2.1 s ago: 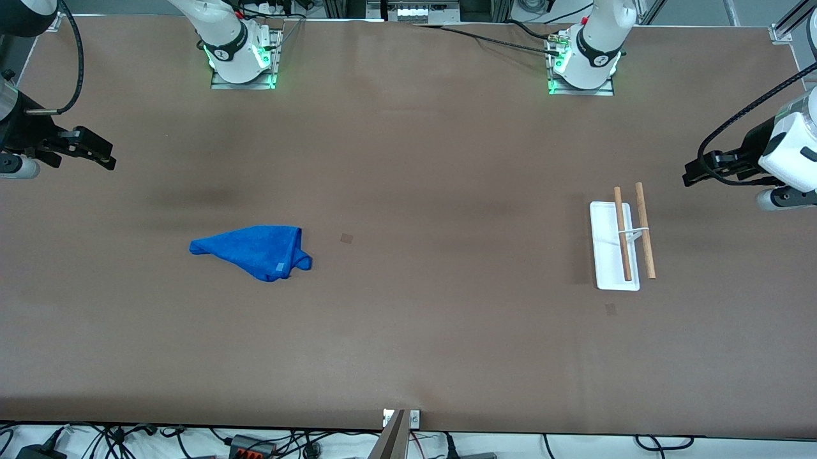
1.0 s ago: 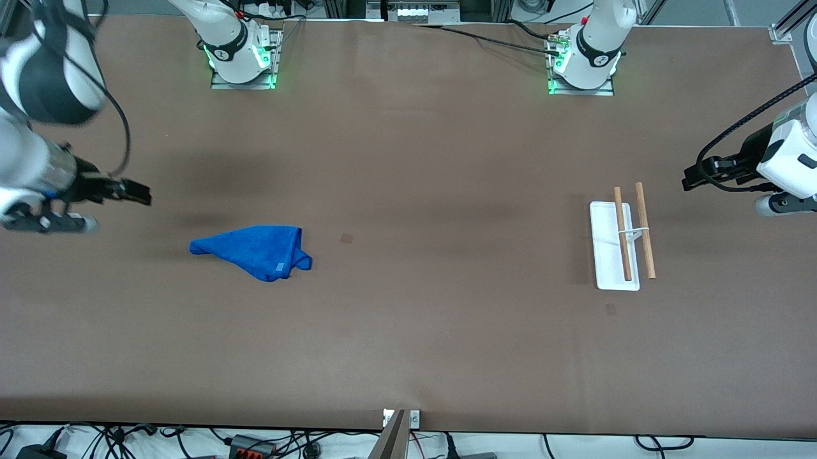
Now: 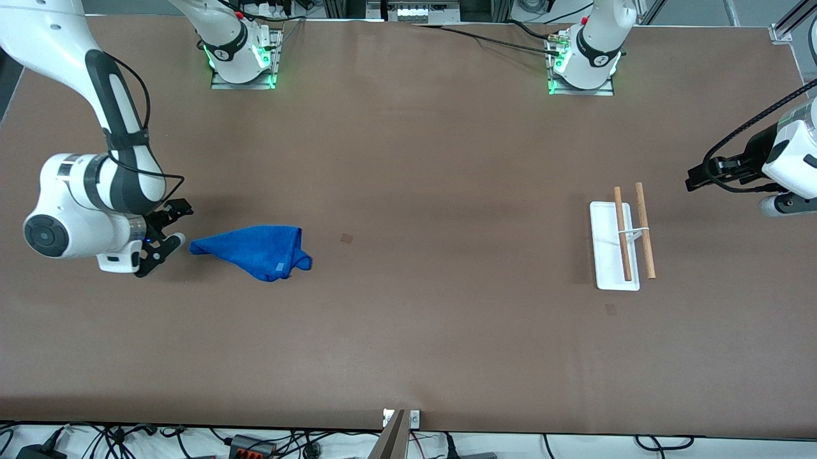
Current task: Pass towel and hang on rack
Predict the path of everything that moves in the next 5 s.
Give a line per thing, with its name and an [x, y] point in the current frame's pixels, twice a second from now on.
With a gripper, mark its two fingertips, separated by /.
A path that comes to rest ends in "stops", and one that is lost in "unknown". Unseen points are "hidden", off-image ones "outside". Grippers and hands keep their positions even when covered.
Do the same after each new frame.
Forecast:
blue towel: [259, 250] [259, 250] [259, 250] [259, 250] [259, 250] [261, 254] [278, 265] [385, 220] [443, 201] [459, 198] [456, 200]
robot's left gripper: [689, 186]/[737, 180] [689, 186]/[738, 180] [690, 186]/[738, 180] [690, 186]/[738, 180] [690, 186]/[738, 180] [690, 186]/[738, 180] [682, 188]/[729, 182] [661, 190]/[701, 190] [600, 192]/[628, 210] [542, 180]/[558, 220] [485, 175]/[484, 220]
robot's right gripper: [162, 234]/[187, 211] [181, 248]/[195, 219] [186, 257]/[197, 226] [194, 253]/[200, 231] [198, 244]/[199, 242] [179, 250]/[180, 248] [243, 241]/[244, 239] [363, 187]/[364, 185] [434, 172]/[436, 170] [442, 169]/[444, 167] [442, 169]/[444, 167]

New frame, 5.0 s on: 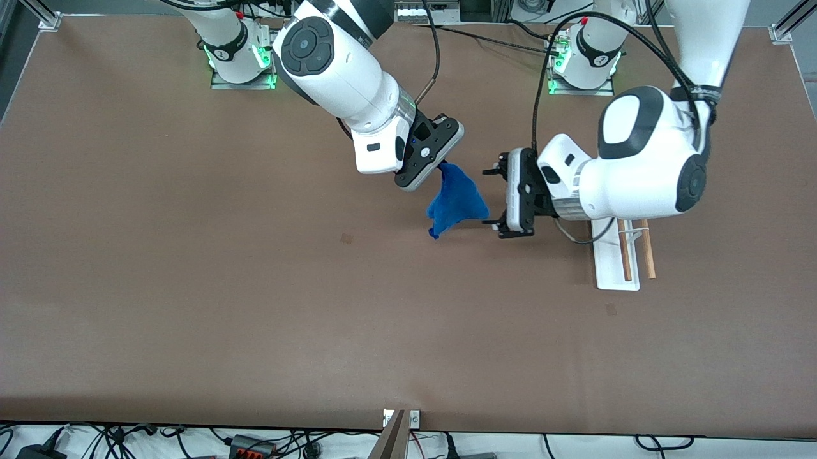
blue towel: [456, 200] [451, 204] [448, 203] [450, 199] [456, 196] [494, 204] [596, 217] [721, 219] [673, 206] [679, 215] [671, 221]
robot's left gripper: [485, 175]/[484, 220] [463, 181]/[460, 223] [456, 176]/[451, 215] [453, 186]/[450, 204] [456, 195]/[456, 197] [482, 205]/[482, 206] [598, 200]/[599, 202] [710, 199]/[711, 200] [673, 179]/[675, 180] [684, 195]/[685, 196] [681, 210]/[682, 211]
robot's right gripper: [442, 169]/[444, 167] [441, 170]/[443, 168] [440, 171]/[442, 169] [440, 171]/[441, 169] [435, 173]/[443, 165] [389, 191]/[421, 162] [292, 223]/[334, 209] [220, 241]/[263, 242] [157, 240]/[202, 246] [53, 212]/[101, 218] [50, 187]/[99, 191]

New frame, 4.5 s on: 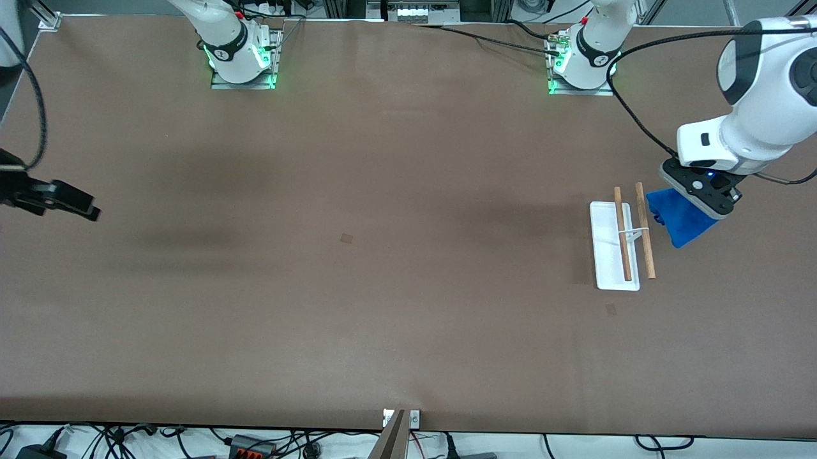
blue towel: [680, 215] [670, 221] [660, 227] [650, 233] [643, 235] [637, 236] [632, 238] [634, 239] [638, 241] [634, 242] [631, 244]
robot's left gripper: [683, 196]/[684, 197] [682, 211]/[683, 212] [681, 218]/[682, 219] [651, 215]/[653, 216] [644, 215]/[646, 215] [639, 217]/[640, 218] [632, 220]/[634, 221] [639, 225]/[640, 226] [644, 229]/[646, 229] [642, 229]/[644, 230] [632, 225]/[647, 234]
robot's right gripper: [48, 211]/[97, 216] [51, 184]/[100, 188] [57, 166]/[106, 169] [51, 170]/[101, 171] stops

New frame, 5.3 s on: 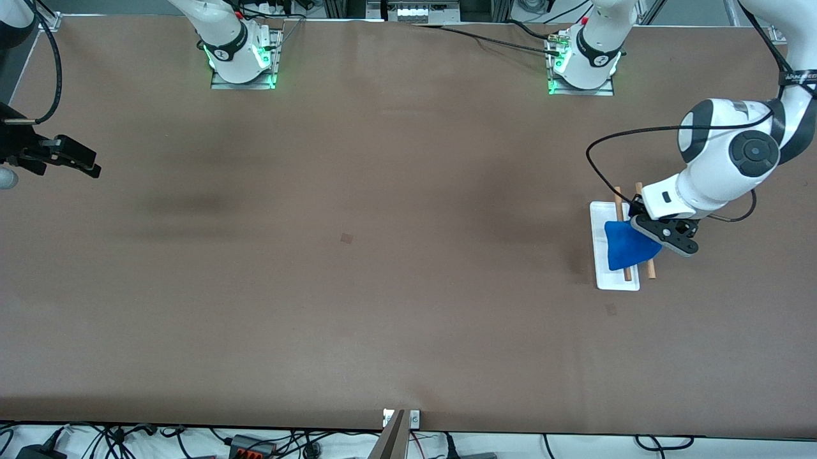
robot's left gripper: [635, 225]/[653, 235] [643, 226]/[658, 235] [640, 221]/[667, 238] [647, 213]/[679, 233] [653, 210]/[689, 230] [671, 207]/[712, 227] [691, 202]/[736, 221] [697, 202]/[745, 213] [709, 202]/[760, 207] [708, 188]/[760, 194] [704, 180]/[756, 186]

